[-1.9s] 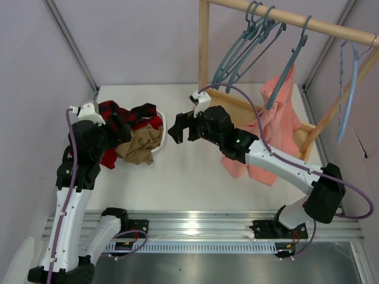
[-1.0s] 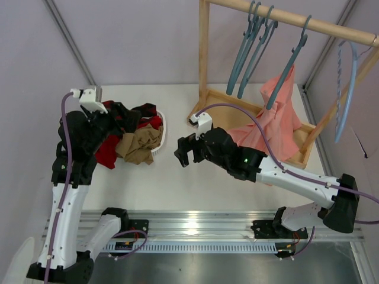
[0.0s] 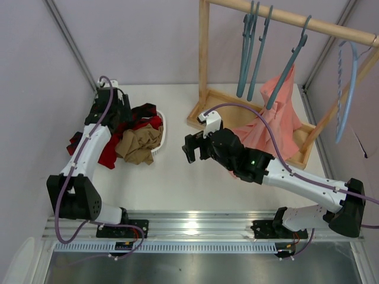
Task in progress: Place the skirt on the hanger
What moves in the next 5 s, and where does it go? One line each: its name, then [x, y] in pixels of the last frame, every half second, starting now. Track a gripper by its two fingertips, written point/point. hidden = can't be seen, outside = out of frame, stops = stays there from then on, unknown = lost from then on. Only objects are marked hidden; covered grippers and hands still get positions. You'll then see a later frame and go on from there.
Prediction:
red and black plaid skirt: [114, 123] [114, 121] [107, 88] [155, 157] [155, 166] [151, 166] [148, 166] [149, 165] [145, 157] [173, 167] [174, 173]
robot's left gripper: [110, 118]/[127, 115] [115, 107]/[115, 107] [95, 26]/[95, 26] [186, 141]/[186, 141] [145, 147]/[145, 147] [124, 147]/[124, 147] [126, 145]/[126, 145] [124, 145]/[124, 145] [117, 129]/[117, 129] [133, 154]/[135, 154] [128, 142]/[148, 141]
robot's right gripper: [184, 147]/[204, 137] [186, 142]/[206, 133] [189, 129]/[210, 123] [205, 125]/[227, 122] [196, 164]/[215, 156] [186, 167]/[204, 157] [196, 184]/[211, 172] [193, 176]/[196, 174] [197, 149]/[197, 149] [210, 151]/[210, 151] [203, 159]/[203, 159]

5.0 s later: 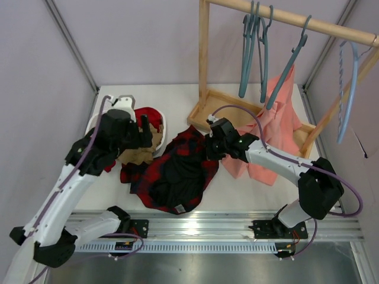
robot's left gripper: [131, 136]/[152, 135] [192, 161]/[202, 167] [200, 179]/[208, 186] [206, 185]/[211, 192] [202, 186]/[206, 193] [203, 183]/[206, 191] [207, 180]/[210, 187] [207, 179]/[207, 179] [199, 172]/[199, 172] [201, 184]/[201, 184] [196, 195]/[201, 194]
robot's right gripper: [203, 159]/[203, 159] [209, 161]/[209, 161] [216, 170]/[216, 170] [216, 167]/[216, 167] [216, 168]/[216, 168] [216, 168]/[216, 168] [217, 168]/[217, 168] [218, 167]/[218, 167] [214, 162]/[214, 162] [211, 158]/[211, 158] [216, 162]/[216, 162]

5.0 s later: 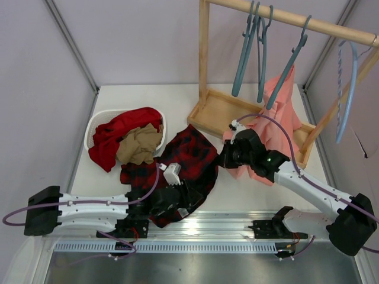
red and black plaid skirt: [174, 176] [174, 176] [174, 176] [174, 176] [171, 176] [164, 179] stops
robot's left gripper: [196, 195]/[202, 195] [194, 189]/[200, 184] [197, 185]/[203, 180] [201, 176]/[203, 174] [198, 174]/[198, 174] [186, 166]/[186, 166] [166, 164]/[166, 164] [173, 172]/[173, 172] [176, 172]/[176, 172] stops
robot's right gripper: [216, 162]/[216, 162] [219, 163]/[219, 163] [219, 163]/[219, 163] [218, 164]/[218, 164] [219, 163]/[219, 163] [209, 162]/[209, 162] [192, 156]/[192, 156] [193, 160]/[204, 160] [186, 153]/[201, 149] [184, 84]/[207, 82] [214, 63]/[237, 63]

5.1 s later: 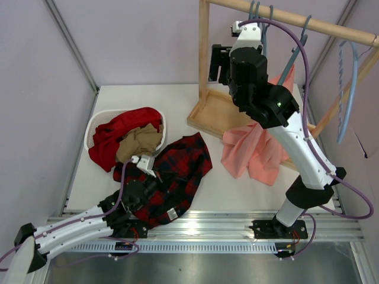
teal plastic hanger: [262, 51] [262, 51] [262, 51] [262, 51] [262, 51] [263, 51] [262, 50] [266, 55] [272, 61] [279, 85] [263, 120]
robot's right gripper: [215, 62]/[239, 62] [237, 57]/[260, 58] [252, 55]/[275, 57] [259, 58]/[277, 60] [259, 59]/[270, 60] [263, 59]/[267, 59] [262, 58]/[265, 58] [266, 52]/[269, 52] [269, 59]/[272, 59] [282, 87]/[285, 88] [267, 123]/[270, 123]

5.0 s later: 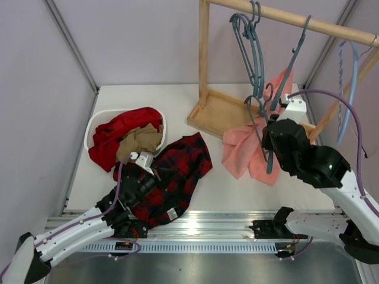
teal plastic hanger: [262, 124] [252, 146] [239, 156] [231, 161] [228, 166] [224, 173] [222, 176] [222, 175] [218, 175] [219, 173] [226, 167]
robot's left gripper: [177, 170]/[177, 170] [179, 170]/[179, 170] [180, 167]/[180, 167] [182, 166]/[182, 166] [184, 161]/[184, 161] [178, 159]/[178, 159] [176, 159]/[176, 159] [176, 159]/[176, 159] [176, 159]/[176, 159] [178, 160]/[178, 160] [174, 159]/[174, 159]
robot's right gripper: [266, 129]/[268, 129] [261, 152]/[263, 153] [247, 164]/[249, 164] [239, 164]/[240, 164] [241, 171]/[242, 171] [235, 178]/[237, 178] [235, 178]/[236, 178] [233, 178]/[235, 178] [227, 179]/[228, 180] [227, 178]/[229, 178] [238, 171]/[239, 171]

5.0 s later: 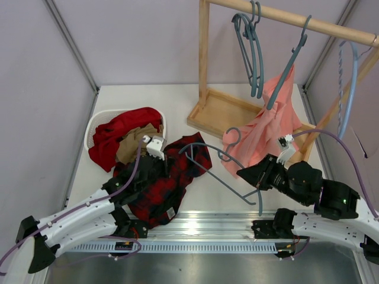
red and black plaid skirt: [163, 180] [163, 180] [163, 180] [163, 180] [163, 179] [163, 178] [163, 176] [163, 175] [164, 171] stops
teal plastic hanger: [226, 167] [221, 171] [220, 173] [217, 175] [213, 172] [206, 168] [200, 164] [190, 161] [181, 154] [180, 154] [179, 151]
robot's left gripper: [174, 159]/[174, 159] [175, 161]/[175, 161] [176, 158]/[176, 158] [177, 158]/[177, 158] [180, 160]/[180, 160] [160, 156]/[176, 159] [168, 140]/[184, 143] [172, 147]/[186, 148] [173, 152]/[187, 153] [179, 151]/[190, 149] [187, 149]/[189, 148]
robot's right gripper: [237, 171]/[239, 172] [232, 175]/[233, 175] [231, 176]/[232, 176] [227, 179]/[229, 179] [222, 175]/[223, 175] [218, 168]/[220, 167] [206, 170]/[207, 169] [197, 166]/[199, 165] [184, 161]/[186, 161] [182, 162]/[184, 162] [181, 161]/[183, 161]

